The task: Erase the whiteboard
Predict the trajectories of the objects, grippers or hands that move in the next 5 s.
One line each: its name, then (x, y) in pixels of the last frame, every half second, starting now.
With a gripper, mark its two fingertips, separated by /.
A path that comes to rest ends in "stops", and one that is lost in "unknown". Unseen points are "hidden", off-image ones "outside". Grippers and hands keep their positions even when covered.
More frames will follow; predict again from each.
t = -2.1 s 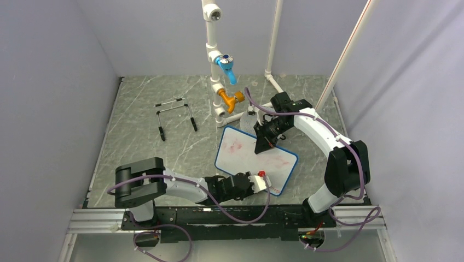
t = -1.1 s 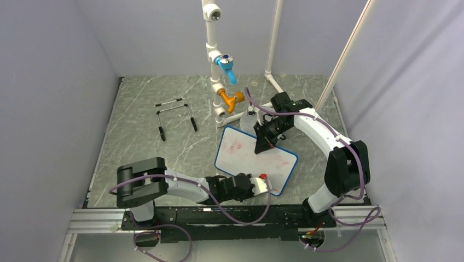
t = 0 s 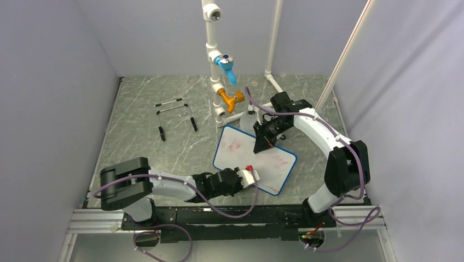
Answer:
yellow and black eraser: hidden hidden (236, 177) hidden hidden (247, 182) hidden hidden (265, 191) (248, 182) (229, 171)
robot's left gripper: (246, 181)/(246, 181) (255, 188)/(255, 188) (237, 178)/(237, 178) (246, 187)/(246, 187) (267, 192)/(267, 192) (246, 183)/(246, 183) (243, 182)/(243, 182) (277, 195)/(277, 195) (268, 195)/(268, 195) (243, 182)/(243, 182) (226, 174)/(226, 174)

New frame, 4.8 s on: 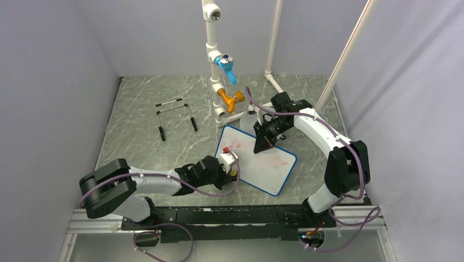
blue-framed whiteboard: (254, 160) (255, 160) (257, 157) (259, 154) (261, 151) (261, 145) stops
yellow and black eraser: (233, 174) (226, 167) (235, 169) (244, 171) (252, 173) (256, 180) (260, 183) (260, 182) (254, 174) (258, 184) (257, 191)
robot's left gripper: (231, 177)/(231, 177) (224, 170)/(224, 170) (247, 172)/(247, 172) (251, 175)/(251, 175) (251, 173)/(251, 173) (255, 176)/(255, 176) (259, 187)/(259, 187) (259, 189)/(259, 189) (251, 177)/(251, 177) (257, 189)/(257, 189) (258, 200)/(258, 200)
robot's right gripper: (254, 152)/(254, 151) (254, 152)/(254, 151) (255, 152)/(255, 151) (258, 153)/(258, 152) (263, 142)/(264, 142) (264, 137)/(264, 137) stops

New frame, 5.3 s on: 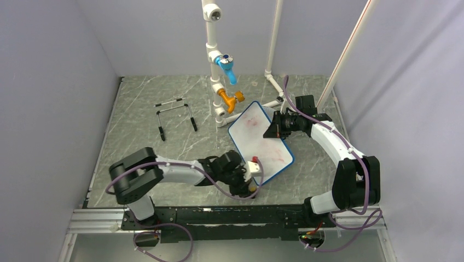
yellow and black eraser: (251, 189) (254, 182) (255, 187) (254, 188) (252, 184) (257, 185) (258, 185) (259, 183) (250, 183) (238, 183) (229, 178)
robot's left gripper: (249, 194)/(249, 194) (253, 185)/(253, 185) (257, 191)/(257, 191) (255, 189)/(255, 189) (252, 185)/(252, 185) (259, 185)/(259, 185) (258, 186)/(258, 186) (258, 185)/(258, 185) (256, 184)/(256, 184) (238, 186)/(238, 186) (226, 178)/(227, 180)

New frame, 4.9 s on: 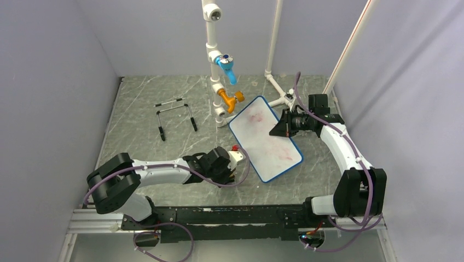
blue-framed whiteboard: (266, 139) (268, 141) (265, 146) (266, 151) (263, 158) (260, 161) (258, 166) (255, 168) (220, 155) (181, 145) (170, 111)
yellow and black eraser: (229, 178) (229, 177) (225, 173) (224, 168) (223, 167) (223, 169) hidden hidden (223, 169) stops
robot's left gripper: (227, 179)/(227, 179) (223, 167)/(232, 178) (215, 166)/(226, 176) (211, 155)/(225, 167) (212, 153)/(227, 164) (209, 148)/(221, 160) (226, 151)/(229, 164) (233, 165)/(233, 166) (201, 161)/(201, 161) (168, 153)/(168, 153) (160, 118)/(160, 118)
robot's right gripper: (270, 132)/(270, 132) (271, 135)/(271, 135) (268, 140)/(268, 139) (266, 146)/(266, 145) (262, 151)/(262, 151) (262, 155)/(262, 154) (259, 160)/(259, 159) (258, 164)/(258, 161) (273, 140)/(277, 120) (270, 148)/(273, 130) (269, 150)/(271, 133)

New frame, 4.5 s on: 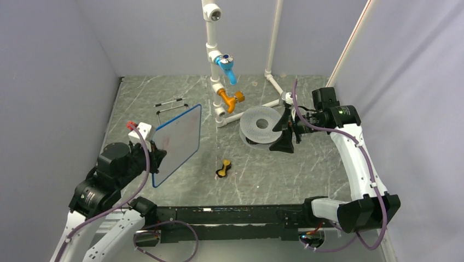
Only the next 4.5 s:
blue-framed whiteboard: (178, 144) (169, 108) (171, 96) (174, 98) (171, 98) (173, 104) (171, 106) stops
robot's left gripper: (166, 151)/(166, 151) (156, 113)/(157, 113) (161, 103)/(161, 103) (155, 101)/(155, 101) (154, 101)/(154, 101) (156, 107)/(156, 107) (153, 110)/(154, 112) (143, 103)/(152, 112) (110, 90)/(129, 93) (132, 107)/(149, 106)
robot's right gripper: (270, 148)/(273, 130) (269, 150)/(271, 133) (266, 154)/(267, 137) (266, 155)/(266, 138) (266, 157)/(266, 140) (265, 157)/(265, 141) (265, 158)/(265, 141) (266, 159)/(265, 142) (265, 156)/(268, 139) (277, 121)/(295, 110)

